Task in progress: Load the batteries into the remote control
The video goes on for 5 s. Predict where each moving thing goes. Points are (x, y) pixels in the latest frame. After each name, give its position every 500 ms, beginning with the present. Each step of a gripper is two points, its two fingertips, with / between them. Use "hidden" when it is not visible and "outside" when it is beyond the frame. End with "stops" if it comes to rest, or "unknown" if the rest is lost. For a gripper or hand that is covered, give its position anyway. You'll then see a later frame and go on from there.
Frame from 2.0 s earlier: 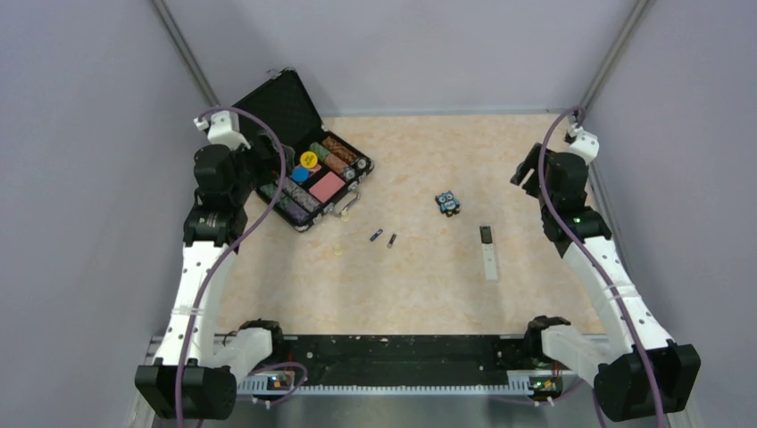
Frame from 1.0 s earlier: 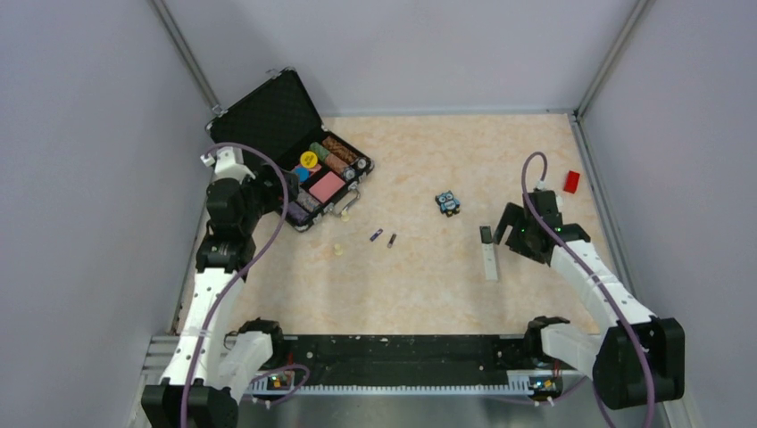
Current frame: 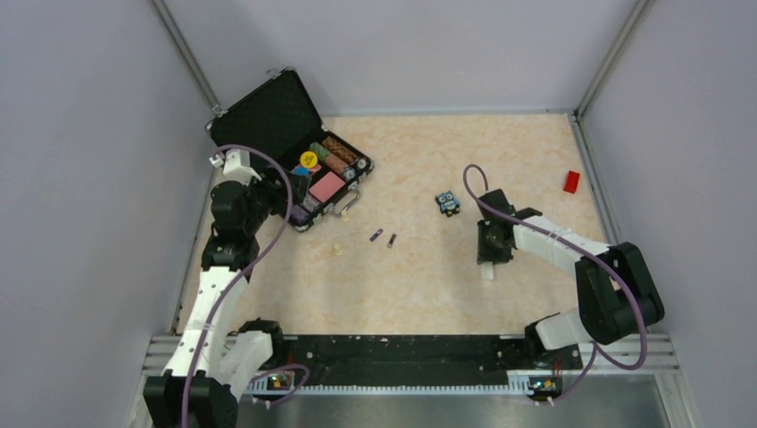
white remote control: (486, 253) (441, 226) (400, 211) (371, 202) (365, 208) (356, 216) hidden hidden hidden hidden (425, 267)
white battery cover: hidden hidden hidden (371, 202) (365, 208) (356, 216) hidden hidden hidden hidden (425, 267)
robot's left gripper: (283, 186)/(307, 176) (312, 178)/(330, 176) (358, 170)/(365, 168) (371, 174)/(372, 172) (360, 185)/(365, 180) (343, 198)/(349, 192) (339, 213)/(345, 206) (338, 230)/(344, 222) (332, 237)/(351, 214) (326, 240)/(346, 218) (327, 244)/(347, 223)
robot's right gripper: (482, 262)/(490, 262) (429, 226)/(435, 227) (378, 215)/(379, 217) (368, 212)/(369, 214) (362, 206)/(376, 211) (347, 232)/(372, 222) (347, 244)/(373, 229) (353, 255)/(370, 240) (375, 265)/(384, 257) (415, 277)/(425, 273) (418, 281)/(440, 277)

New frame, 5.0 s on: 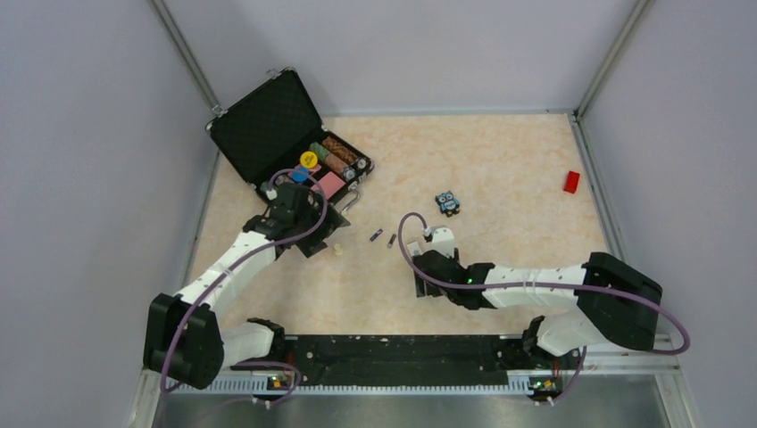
robot's left gripper: (327, 244)/(347, 223) (327, 249)/(347, 229) (329, 250)/(349, 231) (330, 250)/(350, 232) (357, 240)/(376, 228) (390, 226)/(406, 221) (402, 232)/(416, 230) stops
robot's right gripper: (418, 281)/(440, 276) (430, 279)/(442, 276) (430, 279)/(448, 275) (433, 276)/(441, 274) (432, 277)/(456, 284) (431, 284)/(447, 298) (436, 286)/(444, 296) (438, 284)/(443, 290) (440, 286)/(445, 294) (442, 286)/(443, 288) (444, 274)/(445, 274)

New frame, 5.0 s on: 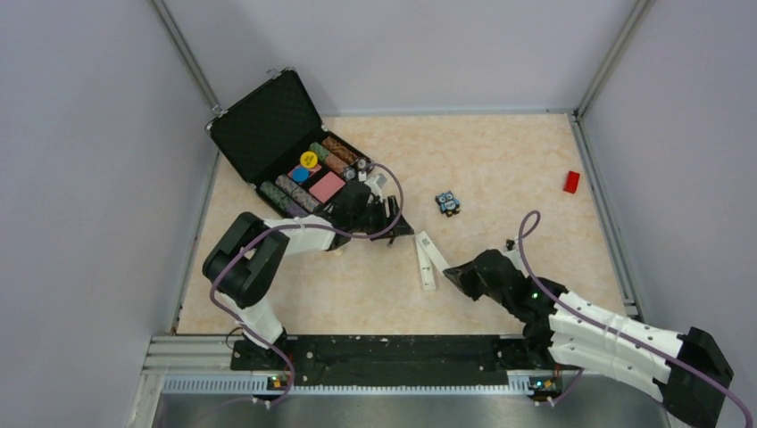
white battery cover: (436, 257) (451, 250) (461, 255) stops
black battery: (392, 240) (392, 240) (392, 240) (392, 240) (392, 240) (392, 240) (392, 240) (393, 241) (401, 249) (427, 243) (454, 277)
robot's left gripper: (398, 233)/(413, 231) (392, 223)/(407, 219) (388, 226)/(404, 222) (373, 216)/(390, 213) (331, 212)/(356, 205) (307, 225)/(333, 214) (301, 232)/(326, 219) (300, 236)/(324, 223) (317, 237)/(339, 228) (343, 237)/(363, 230) (350, 243)/(370, 235)
robot's right gripper: (446, 271)/(446, 271) (459, 256)/(459, 256) (469, 267)/(469, 267) (468, 268)/(482, 287) (415, 227)/(428, 231) (391, 231)/(403, 232) (387, 235)/(396, 236) (390, 237)/(392, 237) (395, 242)/(397, 241) (436, 246)/(438, 246) (454, 270)/(457, 270)

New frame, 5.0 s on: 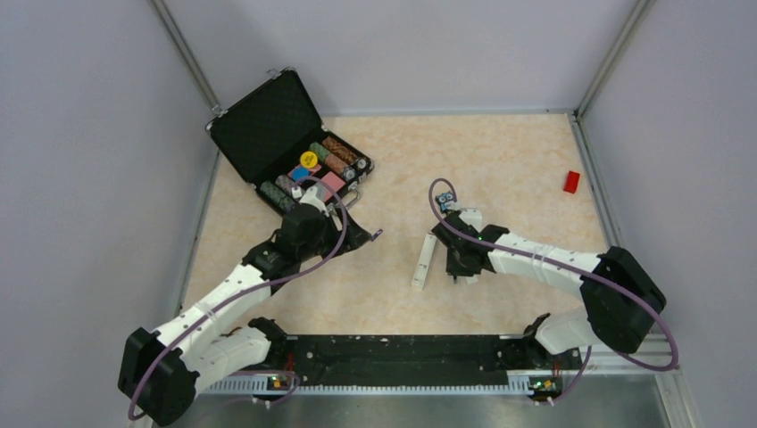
white remote control: (423, 260) (423, 260) (423, 260) (421, 261) (399, 252) (388, 244) (387, 238) (382, 218) (380, 214) (382, 223) (382, 228)
robot's left gripper: (350, 243)/(370, 235) (344, 239)/(365, 231) (328, 236)/(356, 225) (338, 248)/(363, 242) (376, 250)/(393, 247) (392, 250)/(394, 249) (391, 241)/(394, 239) (390, 224)/(391, 222) (388, 216)/(389, 213) (388, 206)/(393, 201) (393, 211)/(396, 209)
robot's right gripper: (454, 270)/(457, 270) (442, 259)/(458, 260) (418, 249)/(442, 253) (419, 253)/(428, 254) (391, 235)/(399, 237) (380, 234)/(390, 237) (384, 231)/(405, 236) (374, 241)/(380, 242) (372, 239)/(374, 240) (374, 249)/(376, 250) (375, 255)/(376, 255)

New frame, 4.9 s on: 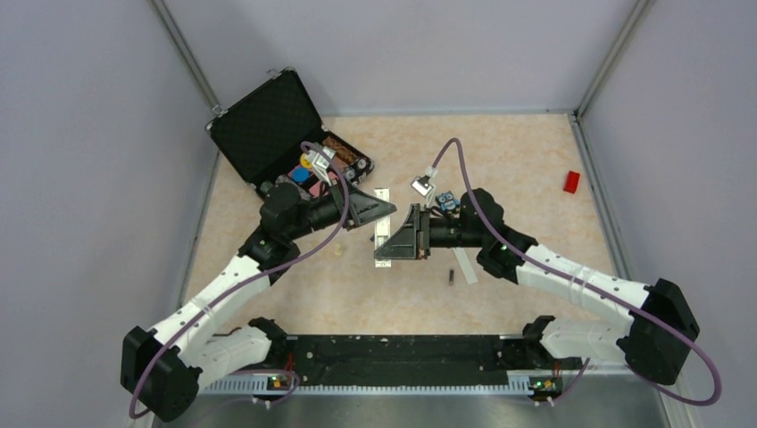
white remote control: (382, 228) (381, 227) (368, 231) (361, 237) (360, 239) (362, 238) (365, 237) (371, 221) (384, 216) (392, 219) (397, 225)
black battery: (451, 277) (451, 277) (451, 277) (451, 277) (451, 277) (451, 277) (438, 263) (418, 243) (402, 236) (400, 242) (403, 248)
robot's left gripper: (392, 208)/(395, 206) (395, 214)/(396, 214) (380, 216)/(384, 215) (362, 225)/(368, 223) (362, 227)/(368, 225) (364, 227)/(369, 225) (366, 228)/(372, 226) (374, 210)/(379, 209) (389, 206)/(394, 204) (401, 211)/(404, 208) (406, 216)/(409, 214)
robot's right gripper: (375, 254)/(376, 255) (374, 255)/(376, 255) (390, 248)/(399, 249) (434, 264)/(443, 265) (450, 279)/(458, 279) (450, 281)/(455, 281) (446, 276)/(446, 276) (417, 245)/(417, 245) (402, 236)/(402, 235) (405, 252)/(406, 252) (405, 255)/(406, 255)

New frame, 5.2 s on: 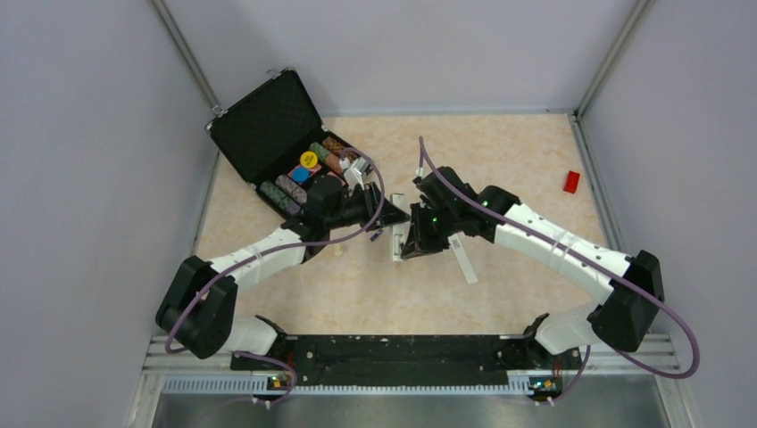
white remote control: (399, 228) (399, 228) (399, 228) (404, 222) (404, 216) (403, 215) (403, 215) (401, 213) (399, 214) (381, 217) (343, 222)
black battery: (402, 248) (401, 245) (401, 245) (408, 237) (408, 232) (408, 231) (408, 230) (406, 228) (403, 231) (386, 234) (350, 239)
robot's left gripper: (406, 218)/(410, 217) (406, 219)/(409, 217) (406, 221)/(409, 218) (413, 214)/(415, 210) (413, 206)/(415, 202) (413, 206)/(415, 200) (413, 205)/(415, 200) (412, 203)/(413, 198) (409, 205)/(411, 200) (395, 210)/(399, 207) (343, 211)/(350, 208)
robot's right gripper: (405, 254)/(405, 255) (403, 249)/(405, 250) (399, 243)/(414, 246) (408, 240)/(429, 244) (411, 235)/(425, 237) (412, 232)/(425, 233) (411, 236)/(424, 236) (409, 235)/(422, 236) (407, 234)/(418, 237) (403, 234)/(419, 240) (392, 230)/(404, 235)

